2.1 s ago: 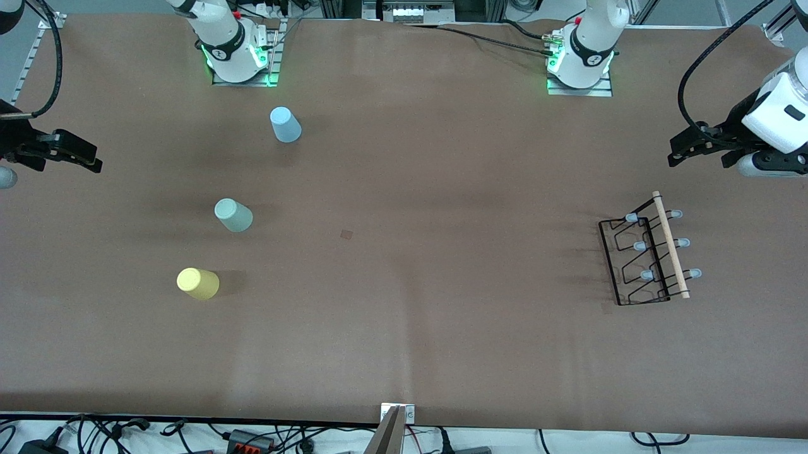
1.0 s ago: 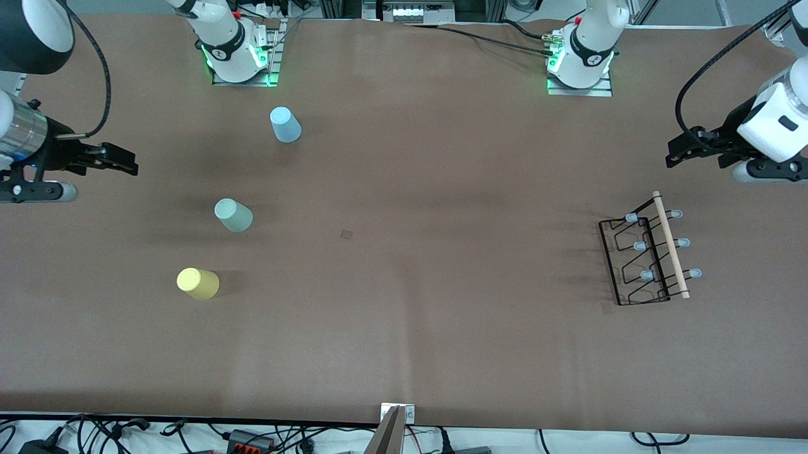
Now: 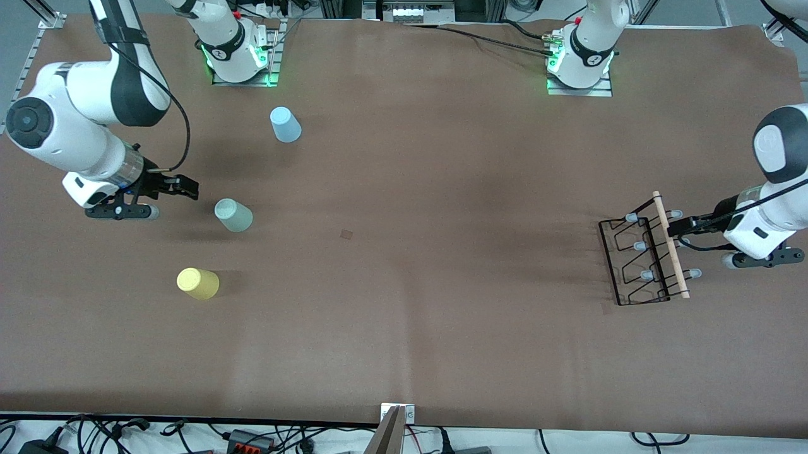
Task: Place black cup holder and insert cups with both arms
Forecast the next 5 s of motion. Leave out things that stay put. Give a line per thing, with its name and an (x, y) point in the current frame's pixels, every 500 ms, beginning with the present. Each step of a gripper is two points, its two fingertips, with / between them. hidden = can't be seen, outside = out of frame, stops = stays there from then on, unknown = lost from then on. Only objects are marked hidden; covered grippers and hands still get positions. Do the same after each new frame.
black wire cup holder with wooden handle: (648, 252) (648, 252) (648, 250) (649, 248) (589, 234) (496, 212) (443, 203) (422, 199) stops
pale green cup: (234, 214) (234, 214) (234, 214) (234, 214) (234, 214) (234, 214) (233, 215) (232, 216) (237, 211) (276, 194) (331, 175)
robot's left gripper: (670, 233)/(709, 229) (658, 240)/(689, 238) (660, 239)/(672, 238) (661, 238)/(668, 238) (633, 228)/(640, 229) (502, 196)/(509, 196) (421, 179)/(427, 180) (417, 182)/(423, 182) (404, 180)/(433, 182) (448, 168)/(489, 171) (584, 166)/(632, 175)
robot's right gripper: (158, 196)/(195, 196) (183, 197)/(217, 202) (201, 213)/(234, 218) (207, 209)/(239, 214) (211, 207)/(242, 212) (211, 208)/(243, 212) (210, 210)/(240, 214) (216, 212)/(237, 215) (217, 212)/(239, 215) (249, 188)/(272, 195) (323, 159)/(344, 170)

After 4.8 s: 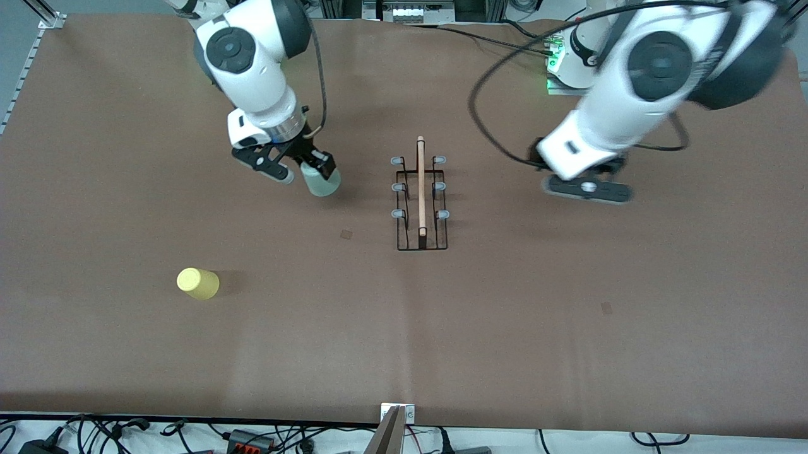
pale green cup: (319, 178) (354, 170) (388, 162) (398, 155) (398, 162) (400, 169) stops
robot's left gripper: (539, 166)/(585, 173) (646, 175)/(696, 185) (675, 189)/(723, 194) (674, 161)/(724, 167) stops
robot's right gripper: (303, 166)/(325, 177) (372, 147)/(393, 158) (384, 149)/(405, 159) (385, 143)/(406, 153) (377, 141)/(404, 155) (338, 167)/(370, 182) (227, 207)/(264, 211) (158, 244)/(195, 239) (160, 265)/(196, 256) (163, 278)/(197, 267) (167, 279)/(201, 268)

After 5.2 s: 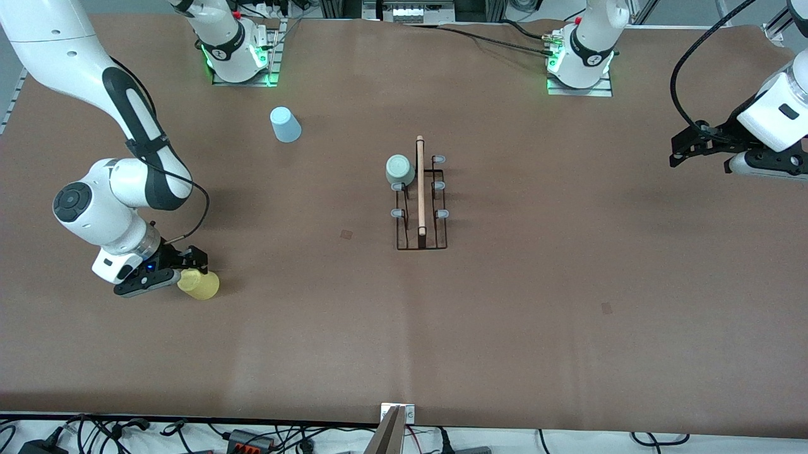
yellow cup: (198, 282) (199, 282) (206, 273) (214, 263) (242, 249) (317, 222) (358, 213) (382, 212) (390, 219) (395, 219) (399, 218)
robot's right gripper: (170, 282)/(204, 271) (172, 284)/(206, 273) (178, 284)/(203, 277) (176, 283)/(200, 275) (223, 244)/(249, 244) (308, 209)/(332, 216) (347, 191)/(372, 201) (370, 201)/(394, 211) (377, 208)/(401, 218) (386, 211)/(410, 219) (361, 220)/(396, 234)

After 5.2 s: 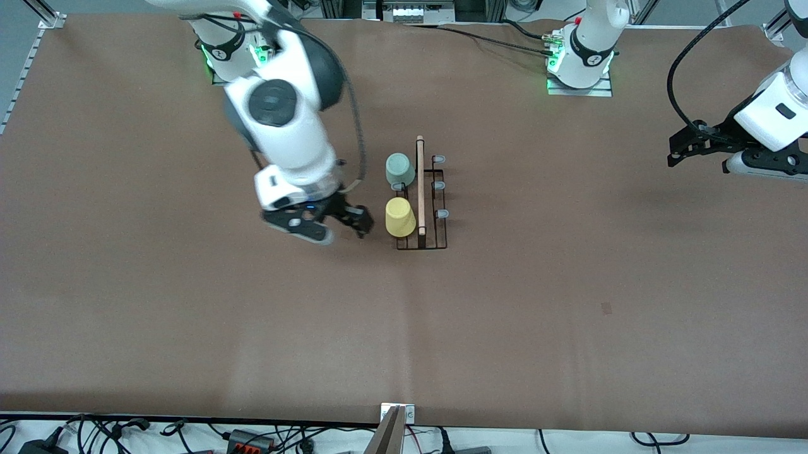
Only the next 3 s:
robot's right gripper: (322, 221)/(359, 234) (171, 206)/(214, 219) (34, 187)/(82, 198) (9, 152)/(59, 162) (29, 158)/(79, 166) (29, 163)/(80, 170) (34, 165)/(85, 171)

